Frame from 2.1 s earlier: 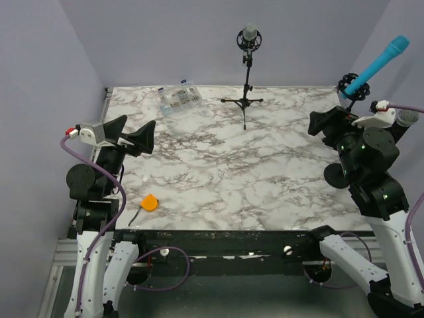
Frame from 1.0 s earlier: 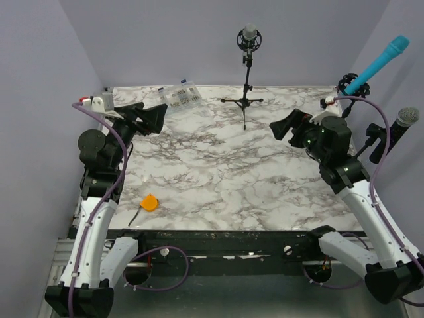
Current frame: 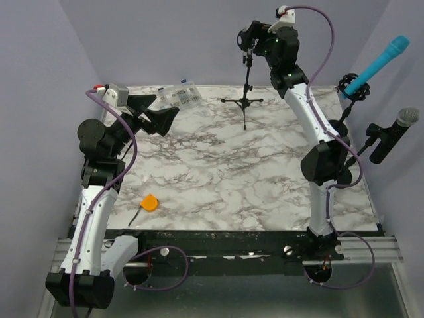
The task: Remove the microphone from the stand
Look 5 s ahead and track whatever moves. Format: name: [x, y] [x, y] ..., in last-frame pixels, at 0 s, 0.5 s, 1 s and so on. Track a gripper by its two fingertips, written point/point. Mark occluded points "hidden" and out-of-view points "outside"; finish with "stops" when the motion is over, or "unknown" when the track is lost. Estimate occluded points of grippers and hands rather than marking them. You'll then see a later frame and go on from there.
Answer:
silver microphone: [248, 42] [248, 42] [248, 42] [248, 42] [248, 41] [250, 37] [252, 38] [252, 49] [250, 56] stops
black tripod microphone stand: [246, 79] [246, 79] [246, 79] [246, 79] [246, 77] [246, 69] [247, 70] [248, 84] [248, 91] stops
robot's left gripper: [156, 95]/[177, 106] [162, 96]/[181, 107] [164, 96]/[182, 107] [164, 97]/[182, 107] [166, 98]/[183, 107] stops
robot's right gripper: [241, 35]/[263, 37] [236, 41]/[255, 40] [240, 38]/[256, 37] [243, 37]/[255, 37] [243, 36]/[254, 36] [245, 28]/[257, 28] [247, 32]/[258, 31] [250, 40]/[261, 40] [244, 52]/[256, 51] [238, 45]/[261, 44] [242, 47]/[254, 46]

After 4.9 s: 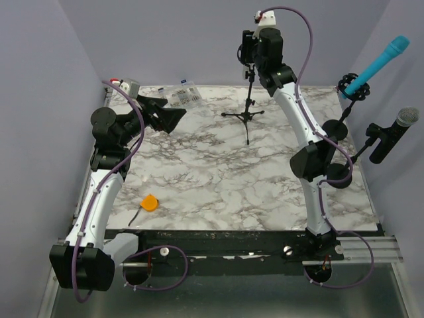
silver microphone: [249, 54] [250, 54] [253, 46] [258, 30] [249, 64] [237, 163] [233, 165] [227, 160] [223, 167] [200, 189] [189, 192]
robot's left gripper: [168, 99]/[185, 108] [168, 99]/[185, 108] [168, 99]/[185, 108] [168, 99]/[185, 108] [168, 100]/[185, 109] [191, 106]/[205, 118] [227, 138]/[238, 158] [231, 148]/[240, 160] [233, 158]/[238, 162] [198, 186]/[204, 185] [185, 187]/[192, 186]
robot's right gripper: [241, 47]/[255, 46] [242, 47]/[254, 46] [245, 38]/[258, 37] [256, 14]/[270, 15] [269, 18]/[282, 18] [240, 144]/[249, 145] [246, 136]/[252, 139] [240, 142]/[244, 145] [248, 137]/[262, 143] [253, 141]/[270, 146] [252, 146]/[270, 151]

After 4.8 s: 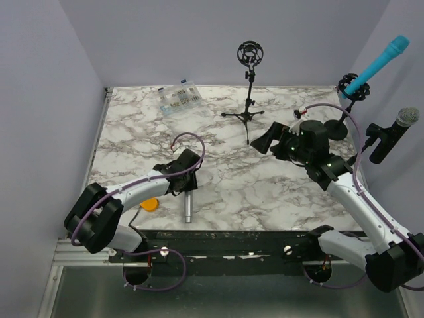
robot's left gripper: [188, 187]/[195, 186] [184, 183]/[195, 182] [178, 185]/[199, 183] [186, 166]/[208, 167] [217, 142]/[234, 149] [221, 147]/[237, 156] [217, 149]/[232, 159] [213, 154]/[228, 165] [209, 153]/[224, 165] [200, 122]/[220, 135] [190, 115]/[214, 128]
robot's right gripper: [252, 143]/[270, 148] [252, 146]/[270, 151] [251, 147]/[269, 152] [247, 138]/[262, 144] [247, 108]/[254, 112] [253, 105]/[256, 107] [252, 105]/[253, 106] [250, 104]/[250, 104] [249, 108]/[249, 108] stops

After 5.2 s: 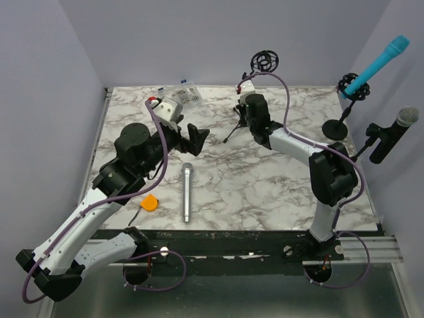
black tripod microphone stand: [252, 95] [252, 97] [252, 97] [252, 97] [252, 97] [252, 97] [252, 100] [249, 106] [248, 107] [248, 106] [248, 102]
robot's right gripper: [246, 109]/[248, 109] [247, 111]/[251, 108] [236, 114]/[255, 107] [238, 105]/[255, 110] [248, 72]/[262, 83] [250, 77]/[261, 87] [250, 85]/[259, 93] [249, 93]/[259, 101] [236, 125]/[250, 129] [233, 137]/[245, 141] [231, 124]/[241, 128]

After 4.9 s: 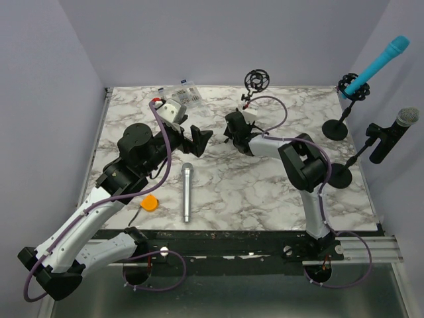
black tripod microphone stand: [248, 105] [246, 86] stops
blue microphone: [376, 66] [376, 66] [376, 66] [376, 66] [376, 66] [376, 66] hidden [376, 66] [373, 64] [376, 57] [384, 40]
robot's left gripper: [190, 116]/[213, 131] [190, 116]/[213, 131] [190, 117]/[213, 131] [189, 116]/[212, 131] [190, 117]/[213, 132] [193, 118]/[216, 132] [194, 118]/[216, 133] [200, 121]/[221, 135] stops
robot's right gripper: [231, 128]/[241, 131] [228, 108]/[239, 112] [238, 117]/[258, 122] [287, 145]/[306, 156] [295, 133]/[315, 145] [325, 62]/[345, 80] [358, 59]/[376, 77] [366, 53]/[385, 71] [366, 56]/[378, 67] [376, 50]/[383, 56] [394, 30]/[403, 38]

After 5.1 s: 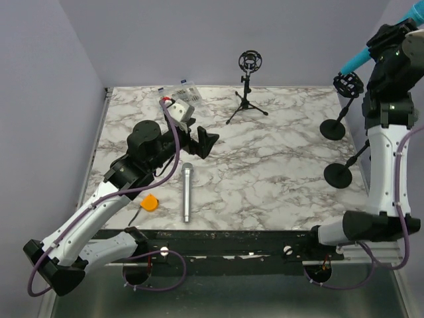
blue microphone: [386, 36] [262, 110] [207, 190] [209, 190] [207, 191] [202, 191] stops
robot's left gripper: [197, 120]/[219, 134] [167, 117]/[194, 126] [155, 114]/[183, 120] [153, 114]/[181, 120] [152, 114]/[180, 120] [151, 114]/[179, 120] [150, 114]/[179, 120] [150, 114]/[179, 120] [144, 114]/[173, 120] [155, 114]/[183, 121] [168, 118]/[194, 127]
robot's right gripper: [385, 26]/[394, 34] [253, 103]/[258, 105] [199, 185]/[206, 186] [202, 183]/[210, 184] [202, 185]/[210, 186] [198, 185]/[208, 186] [197, 185]/[210, 186] [202, 169]/[221, 170] [277, 106]/[300, 109] [328, 55]/[346, 62] [350, 63]/[361, 67]

